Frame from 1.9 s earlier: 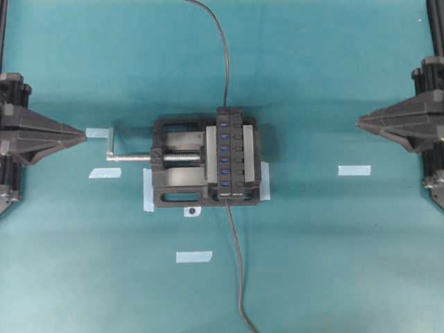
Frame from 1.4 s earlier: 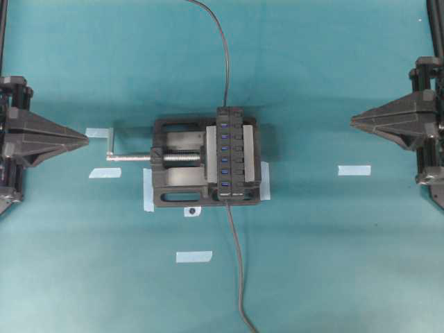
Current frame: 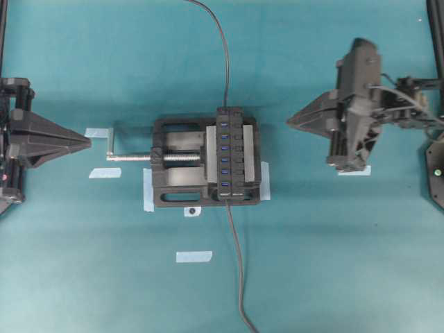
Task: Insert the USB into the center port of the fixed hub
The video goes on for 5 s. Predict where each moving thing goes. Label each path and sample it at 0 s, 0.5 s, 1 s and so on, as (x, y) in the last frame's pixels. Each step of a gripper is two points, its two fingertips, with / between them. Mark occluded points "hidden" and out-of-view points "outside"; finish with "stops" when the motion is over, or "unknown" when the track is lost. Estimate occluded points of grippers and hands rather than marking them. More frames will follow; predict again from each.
robot's right gripper: (293, 122)/(293, 122) (269, 124)/(269, 123) (251, 116)/(251, 115) (241, 108)/(242, 108) (241, 108)/(241, 108) (240, 109)/(240, 107) (231, 129)/(239, 89) (228, 127)/(235, 90) (220, 127)/(227, 90) (220, 125)/(227, 93) (223, 113)/(225, 107)

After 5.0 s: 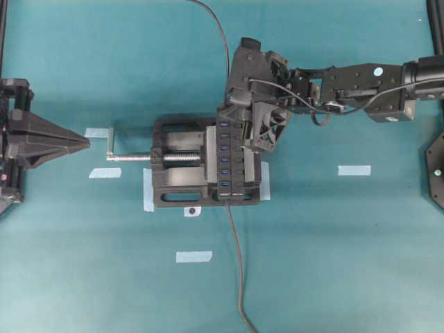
black USB plug with cable: (224, 109) (223, 109) (223, 109) (222, 114) (221, 123) (221, 131) (223, 137) (223, 140) (223, 142) stops
robot's right gripper: (223, 113)/(225, 107) (223, 113)/(224, 108) (224, 110)/(225, 106) (224, 114)/(225, 109) (221, 125)/(222, 121) (221, 133)/(221, 129) (223, 139)/(224, 135) (225, 143)/(225, 138) (224, 144)/(225, 139) stops

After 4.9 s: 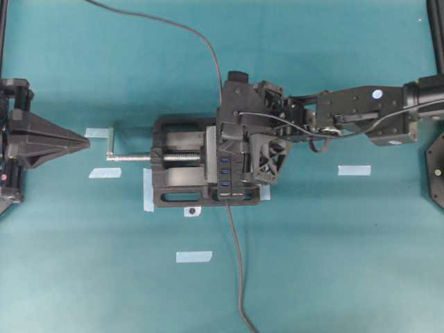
robot's right gripper: (224, 146)/(224, 142) (225, 148)/(225, 143) (230, 149)/(230, 145) (231, 151)/(232, 147) (232, 150)/(233, 146) (232, 151)/(233, 147) (233, 151)/(233, 147) (232, 151)/(232, 147) (228, 153)/(229, 142) (224, 161)/(227, 133) (223, 156)/(226, 128)

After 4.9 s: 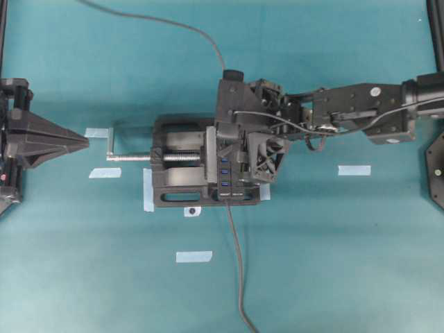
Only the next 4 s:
robot's right gripper: (223, 158)/(226, 130) (226, 154)/(230, 125) (231, 151)/(234, 121) (232, 152)/(235, 121) (237, 152)/(239, 121) (240, 152)/(243, 122) (240, 152)/(243, 122) (242, 154)/(244, 123) (245, 158)/(248, 127)

